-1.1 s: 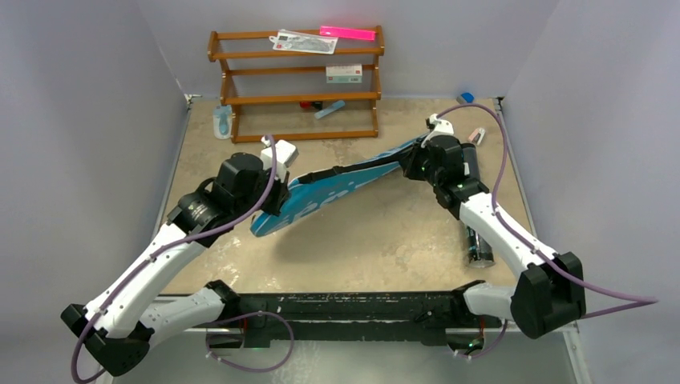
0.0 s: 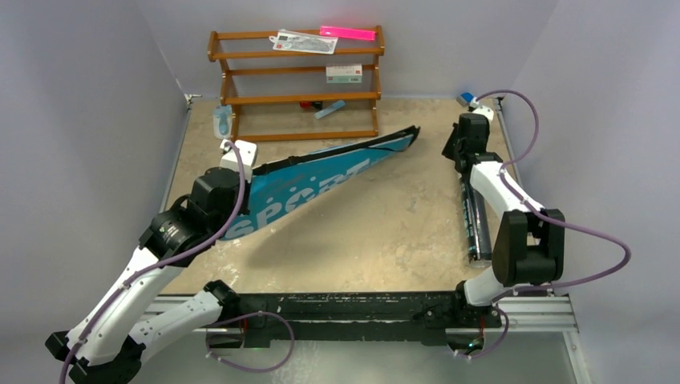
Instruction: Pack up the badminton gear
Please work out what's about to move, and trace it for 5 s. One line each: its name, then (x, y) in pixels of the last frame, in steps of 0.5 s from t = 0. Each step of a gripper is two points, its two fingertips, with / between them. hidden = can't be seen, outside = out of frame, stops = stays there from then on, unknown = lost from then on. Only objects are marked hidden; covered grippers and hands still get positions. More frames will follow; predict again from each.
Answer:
blue badminton racket bag: (303, 185) (307, 182) (311, 179) (318, 180) (325, 182) stops
robot's left gripper: (240, 184)/(242, 185) (251, 191)/(253, 191) (256, 194)/(258, 195) (263, 208)/(265, 209) (267, 217)/(268, 219) (265, 219)/(267, 221) (264, 220)/(266, 222) (263, 220)/(265, 222) (263, 219)/(264, 220) (262, 219)/(263, 220) (255, 217)/(256, 218)
robot's right gripper: (451, 148)/(451, 148) (425, 142)/(433, 144) (403, 131)/(415, 132) (399, 131)/(409, 131) (397, 134)/(408, 133) (394, 143)/(404, 144) (397, 140)/(403, 141) (399, 141)/(403, 142) (400, 142)/(401, 142) (402, 142)/(402, 142) (411, 140)/(411, 140)

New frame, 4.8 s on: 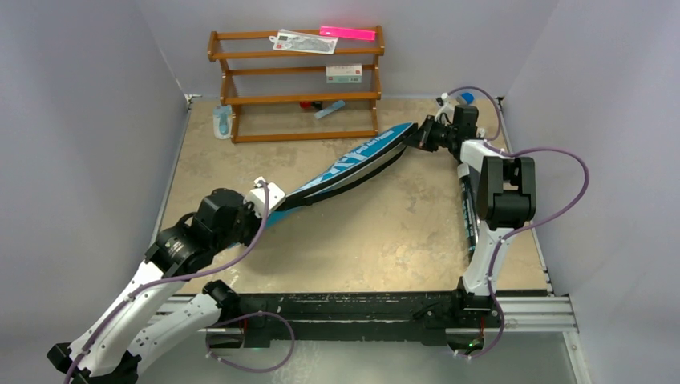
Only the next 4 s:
robot's left gripper: (259, 218)/(261, 219) (250, 219)/(251, 221) (266, 233)/(267, 234) (290, 222)/(302, 238) (296, 187)/(321, 209) (288, 184)/(317, 197) (264, 179)/(296, 184) (227, 179)/(259, 177) (229, 179)/(259, 179)
robot's right gripper: (405, 142)/(405, 142) (417, 138)/(417, 138) (425, 142)/(425, 142) (435, 122)/(451, 133) (448, 116)/(470, 127) (462, 153)/(490, 163) (455, 166)/(485, 171) (441, 173)/(469, 173) (443, 170)/(472, 171)

